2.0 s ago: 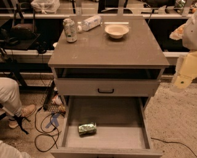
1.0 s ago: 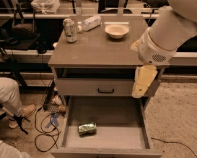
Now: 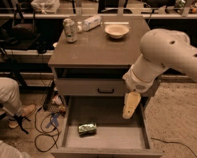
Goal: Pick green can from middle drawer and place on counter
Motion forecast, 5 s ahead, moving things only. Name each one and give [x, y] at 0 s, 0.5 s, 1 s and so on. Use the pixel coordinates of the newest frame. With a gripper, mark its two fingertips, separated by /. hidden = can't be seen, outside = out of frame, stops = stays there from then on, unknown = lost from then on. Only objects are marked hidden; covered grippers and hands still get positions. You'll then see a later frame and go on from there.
robot gripper: [126, 117]/[127, 98] [120, 123]/[120, 105] [114, 128]/[114, 111] [108, 133]/[108, 117] [103, 135]/[104, 121] [101, 137]/[102, 122] [99, 137]/[100, 123] [98, 139]/[98, 125] [97, 142]/[97, 128] [93, 143]/[94, 129] [90, 143]/[91, 129]

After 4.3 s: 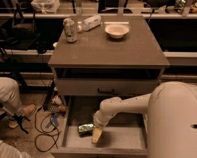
green can: [87, 129] [87, 129] [88, 129] [90, 130] [97, 124] [108, 115] [115, 110] [127, 106] [145, 97] [158, 90] [164, 79]
robot gripper: [94, 143]/[95, 129] [91, 143]/[91, 129] [91, 141]/[91, 127] [92, 136]/[92, 126] [98, 130]/[98, 119] [111, 121]/[111, 110] [118, 117]/[118, 105] [130, 113]/[130, 101] [148, 106]/[148, 92] [161, 99]/[162, 84] [167, 89]/[168, 74]

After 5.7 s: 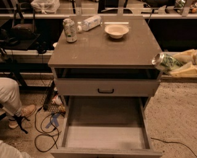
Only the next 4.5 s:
green can: [168, 64] [166, 58] [156, 54] [139, 51] [125, 50] [120, 47] [118, 45] [116, 45] [115, 45] [114, 46]
robot gripper: [171, 74]/[172, 57] [169, 68]/[171, 52] [159, 64]/[161, 48] [143, 60]/[144, 45] [128, 58]/[129, 45] [122, 53]/[124, 41] [119, 51]/[122, 39] [118, 51]/[121, 39] [118, 53]/[121, 37] [119, 54]/[121, 35]

